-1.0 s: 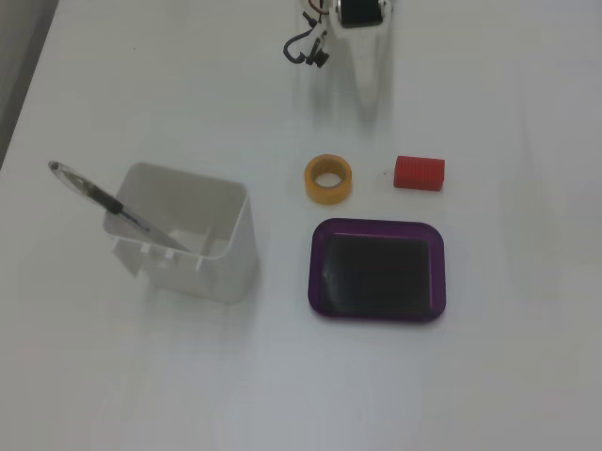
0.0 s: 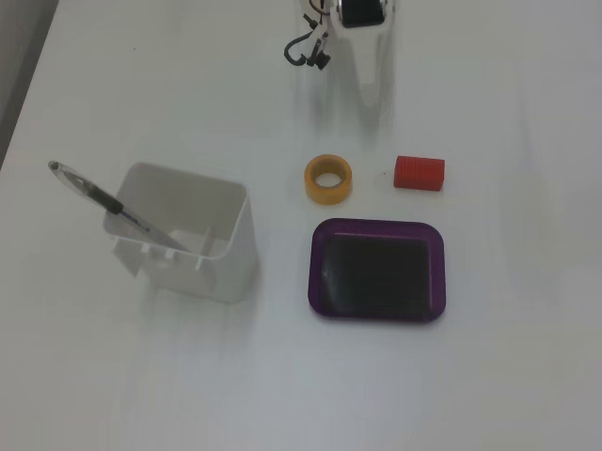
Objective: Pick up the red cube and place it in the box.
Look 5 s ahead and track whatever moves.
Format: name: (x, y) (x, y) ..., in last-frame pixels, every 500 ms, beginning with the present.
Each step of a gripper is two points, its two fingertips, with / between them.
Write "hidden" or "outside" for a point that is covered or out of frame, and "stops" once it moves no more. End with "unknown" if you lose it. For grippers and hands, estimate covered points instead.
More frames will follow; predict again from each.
red cube: (420, 174) (420, 174) (420, 174) (420, 176) (425, 174) (437, 158) (441, 155) (418, 207) (397, 248) (398, 248) (397, 255)
gripper: (369, 105)/(369, 105) (396, 75)/(396, 75) (442, 131)/(443, 146) (438, 151)/(439, 173) (412, 171)/(410, 192) (412, 171)/(411, 177) (441, 153)/(444, 157) (397, 242)/(398, 246) (389, 251)/(391, 255) stops

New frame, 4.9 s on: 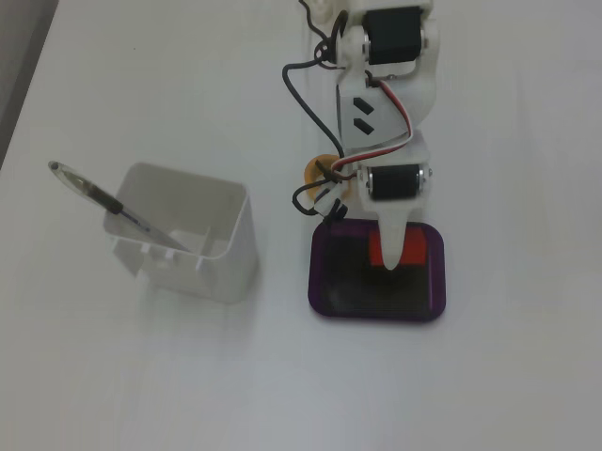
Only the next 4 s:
red cube: (398, 247) (395, 277) stops
gripper: (390, 250)/(391, 255) (390, 238)/(393, 251) (426, 129)/(433, 135) (406, 29)/(412, 27) (390, 60)/(395, 58) (382, 89)/(386, 93) (378, 92)/(379, 94) stops

